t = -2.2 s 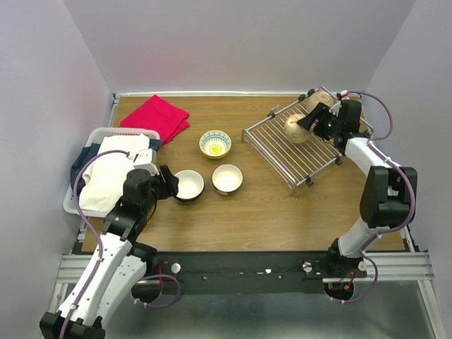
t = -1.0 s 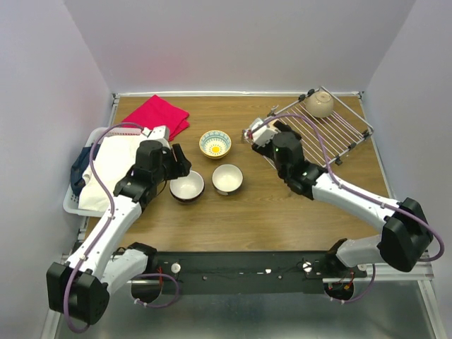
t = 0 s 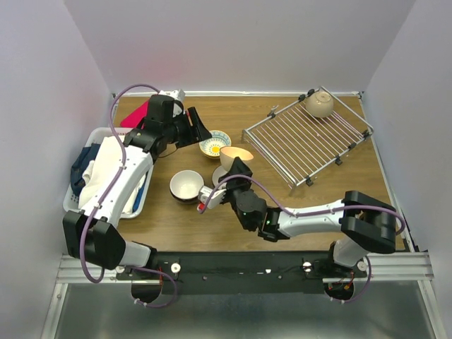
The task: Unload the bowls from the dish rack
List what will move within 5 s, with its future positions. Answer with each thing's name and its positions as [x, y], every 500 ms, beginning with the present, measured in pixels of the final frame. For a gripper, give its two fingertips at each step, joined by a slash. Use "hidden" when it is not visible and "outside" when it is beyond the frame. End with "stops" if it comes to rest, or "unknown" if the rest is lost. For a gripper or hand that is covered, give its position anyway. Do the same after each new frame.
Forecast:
beige bowl with orange interior: [236, 158] [229, 162] [227, 163] [218, 156] [208, 145] [199, 144] [196, 151] [189, 152] [188, 154] stops
robot's left gripper: [197, 139]/[211, 135] [205, 151]/[218, 146] [211, 162]/[221, 158] [213, 166]/[213, 166] [198, 143]/[198, 143] [184, 150]/[184, 150] [181, 156]/[181, 156] [174, 150]/[174, 150] [175, 152]/[176, 152] [171, 154]/[181, 151] [165, 147]/[183, 143]
robot's right gripper: [231, 171]/[235, 157] [224, 175]/[227, 162] [223, 176]/[225, 164] [222, 180]/[222, 168] [223, 181]/[230, 163] [236, 178]/[251, 160] [260, 156]/[284, 144] [271, 151]/[297, 145] [275, 152]/[301, 147] [281, 150]/[307, 145] [305, 127]/[331, 126]

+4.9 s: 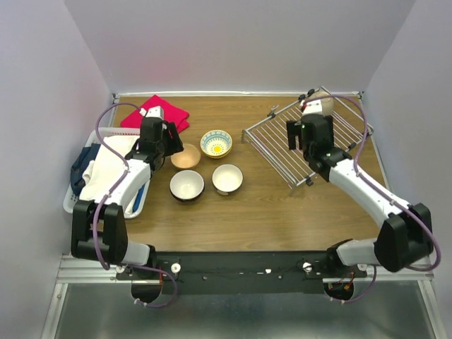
beige bowl with white interior: [319, 105] hidden hidden hidden [319, 105] [319, 105] [319, 105] [319, 104] [318, 104] [318, 108] [320, 114]
robot's left gripper: [165, 146]/[181, 142] [159, 154]/[180, 152] [151, 176]/[175, 174] [150, 174]/[174, 172] [150, 174]/[174, 172] [149, 174]/[173, 172] stops
robot's right gripper: [296, 136]/[322, 134] [316, 110]/[340, 109] [312, 106]/[333, 98] [307, 103]/[329, 99] [330, 89]/[345, 104] [329, 95]/[337, 114] [326, 99]/[331, 118] [326, 98]/[329, 117] [325, 101]/[327, 115] [326, 103]/[328, 118] [326, 107]/[333, 120]

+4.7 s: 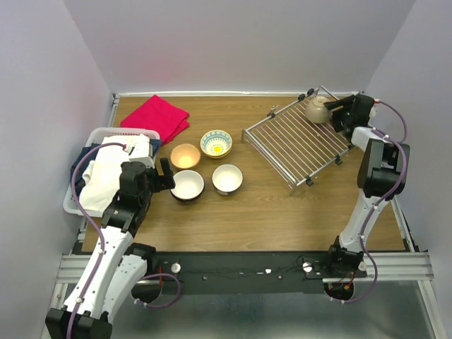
beige bowl with white interior: [319, 110] [319, 117] [302, 125] hidden [274, 138] [262, 144] [247, 152] [243, 157] [237, 152] [225, 147] [209, 155]
robot's left gripper: [147, 173]/[171, 171] [147, 172]/[171, 170] [150, 173]/[174, 171] [162, 165]/[185, 162] [176, 149]/[197, 145] [198, 132]/[217, 125] [217, 145]/[233, 135] [226, 159]/[236, 154] [227, 157]/[227, 157] [213, 145]/[213, 145] [196, 156]/[196, 156]
robot's right gripper: [326, 105]/[330, 119] [324, 110]/[335, 121] [303, 119]/[320, 122] [289, 136]/[307, 128] [272, 143]/[285, 130] [251, 155]/[259, 142] [238, 165]/[242, 154] [236, 169]/[239, 159] [235, 171]/[238, 160] [240, 173]/[253, 154] [252, 171]/[273, 154]

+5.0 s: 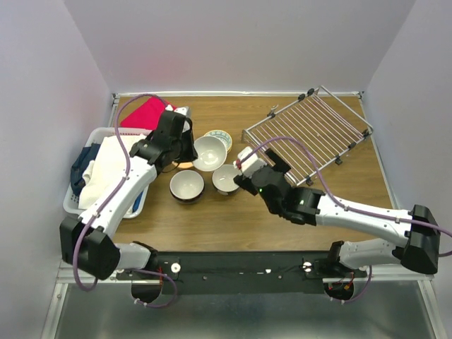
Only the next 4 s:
beige bowl with white interior: [209, 153] [213, 184] [233, 213] [235, 216] stops
robot's left gripper: [196, 155]/[196, 155] [201, 181]/[201, 181] [222, 206]/[222, 206] [223, 211]/[227, 213] [215, 192]/[231, 198] [148, 149]/[175, 147] [100, 172]/[130, 163] [79, 201]/[108, 190] [80, 208]/[106, 196]
robot's right gripper: [251, 173]/[272, 155] [268, 153]/[292, 146] [273, 149]/[298, 146] [274, 148]/[298, 146] [267, 146]/[291, 144] [289, 116]/[311, 122] [354, 117]/[380, 132] [368, 148]/[395, 161] [359, 161]/[385, 172]

